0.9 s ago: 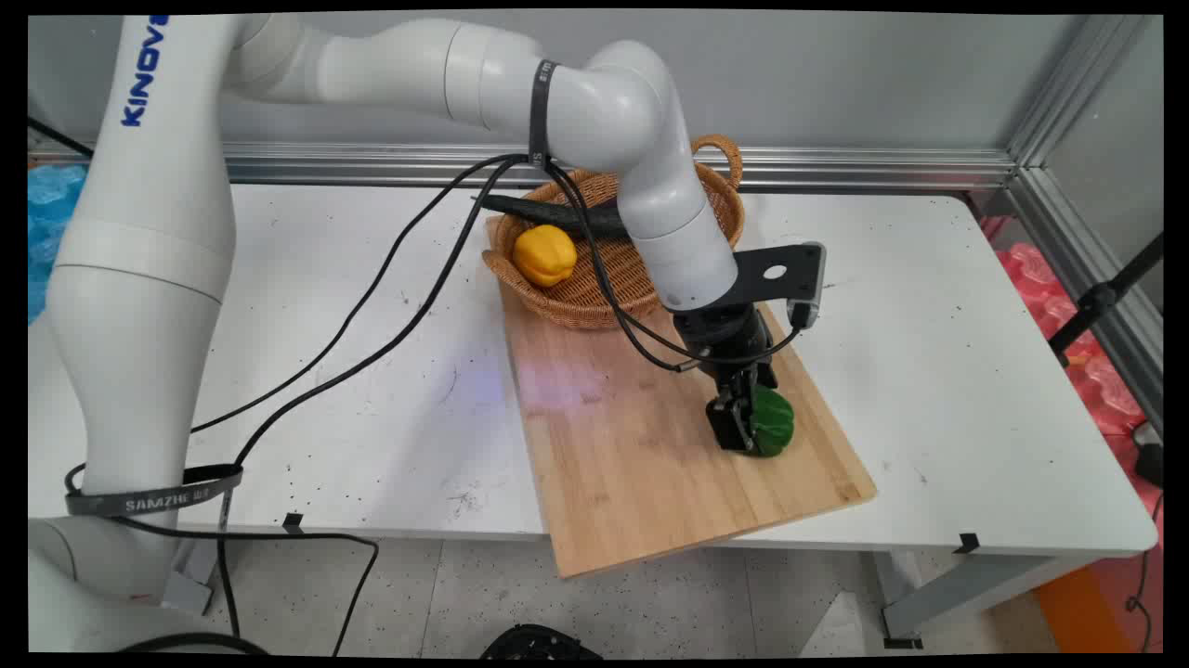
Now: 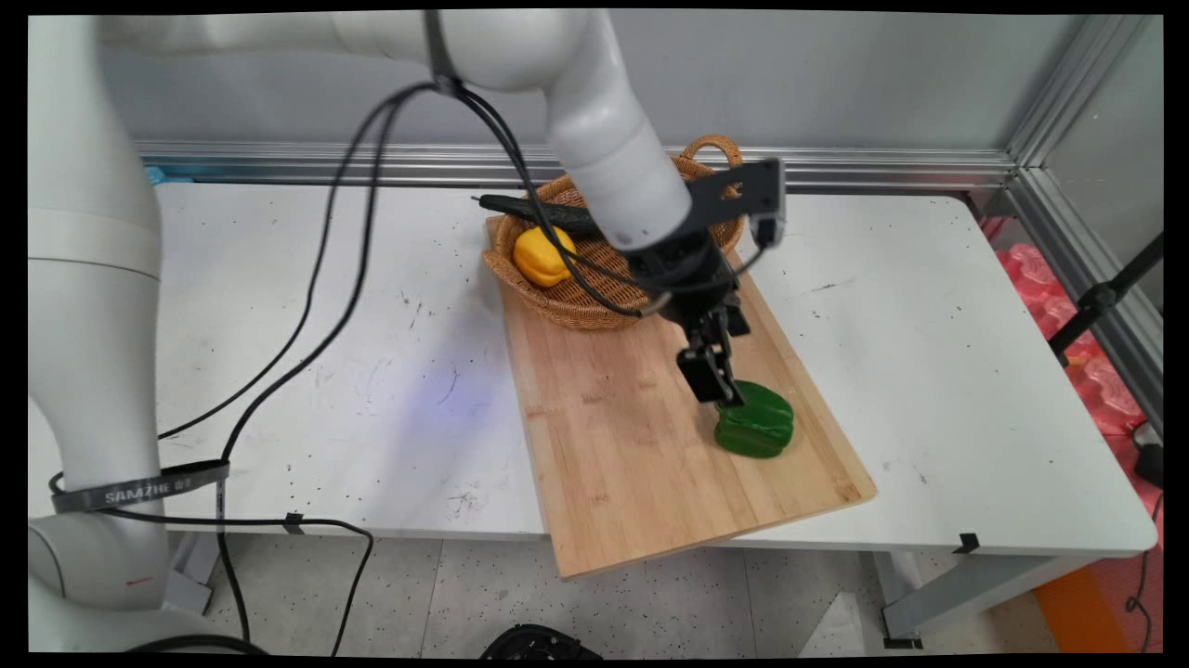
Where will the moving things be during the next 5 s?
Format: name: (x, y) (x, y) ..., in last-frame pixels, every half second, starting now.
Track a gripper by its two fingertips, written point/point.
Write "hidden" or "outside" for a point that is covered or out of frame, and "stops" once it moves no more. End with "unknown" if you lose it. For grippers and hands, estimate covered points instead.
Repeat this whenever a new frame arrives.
black robot gripper: (732, 405)/(745, 341) (678, 346)/(679, 285) (616, 287)/(610, 232) (577, 241)/(569, 197) (581, 223)/(575, 186) (616, 225)/(612, 189) (651, 226)/(649, 193) (672, 244)/(668, 207) (685, 257)/(678, 217) stops

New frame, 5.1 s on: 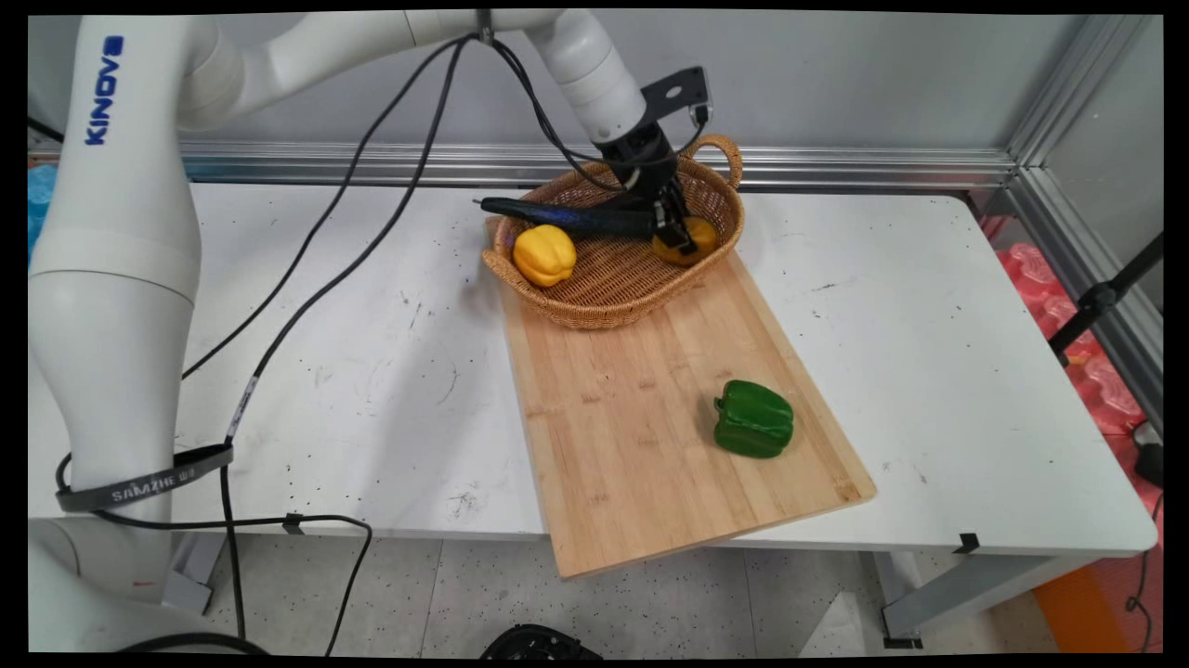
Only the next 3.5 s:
brown potato: (684, 241) (677, 209) (661, 187) (651, 243) (640, 312) (628, 396) (621, 446) (619, 464)
black robot gripper: (689, 250)/(684, 223) (679, 220)/(675, 191) (663, 200)/(661, 169) (648, 260)/(649, 221) (633, 331)/(638, 288) (620, 416)/(632, 373) (614, 466)/(627, 425) (613, 482)/(626, 443)

